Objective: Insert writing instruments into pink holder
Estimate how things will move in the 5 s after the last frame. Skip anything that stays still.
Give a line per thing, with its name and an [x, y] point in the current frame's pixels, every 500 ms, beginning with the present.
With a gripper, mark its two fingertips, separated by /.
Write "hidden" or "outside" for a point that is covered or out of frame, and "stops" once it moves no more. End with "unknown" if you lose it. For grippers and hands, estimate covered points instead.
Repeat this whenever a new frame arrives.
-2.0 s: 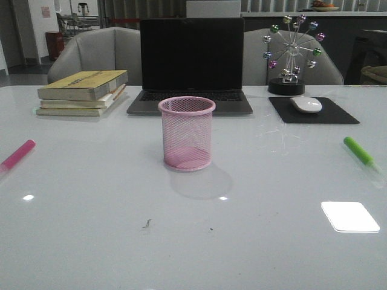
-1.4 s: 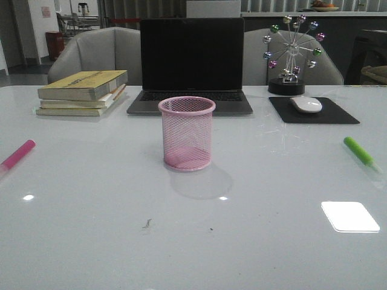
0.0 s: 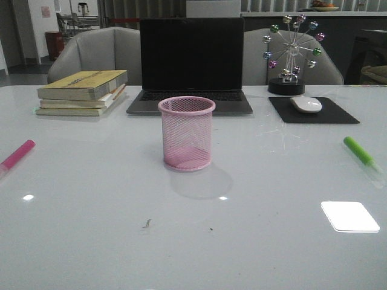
robot's right gripper: outside outside outside outside outside outside outside [376, 115]/outside [357, 152]/[385, 152] [357, 162]/[385, 162] [358, 167]/[385, 167]

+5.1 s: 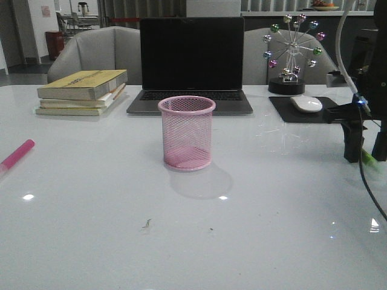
green highlighter pen: [363, 155] [310, 106] [257, 57] [205, 9] [181, 44] [183, 83] [185, 98] [187, 124] stops
robot's right gripper: [358, 168]/[385, 168] [357, 168]/[375, 169] [276, 71]/[289, 73] [201, 16]/[215, 17] [171, 46]/[188, 45] [177, 90]/[193, 87] [177, 94]/[193, 91] [173, 87]/[196, 84] outside outside outside

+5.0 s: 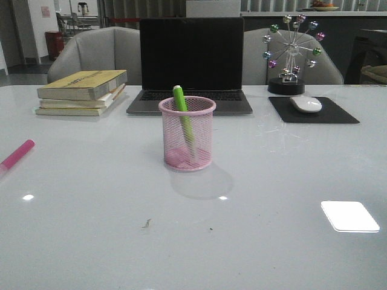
pink highlighter pen: [16, 157] [16, 157] [16, 157] [16, 157] [16, 157] [15, 157] [25, 130] [102, 18] [195, 2] [188, 34] [182, 65]
robot's left gripper: outside outside outside outside/[14, 125] outside/[17, 172] outside/[12, 174] [14, 148]/[27, 147] [100, 30]/[111, 28] outside [205, 57]/[217, 56] [181, 78]/[192, 77]

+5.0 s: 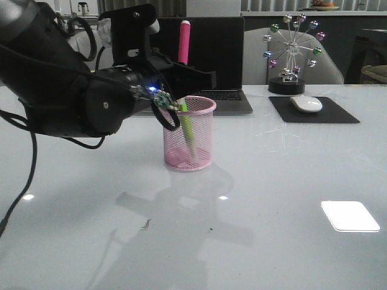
pink highlighter pen: [182, 65] [189, 92] [195, 119] [197, 124] stops
robot's left gripper: [181, 78]/[192, 77] [184, 96]/[198, 95] [183, 83]/[206, 81] [130, 8]/[151, 8] outside outside outside outside stops

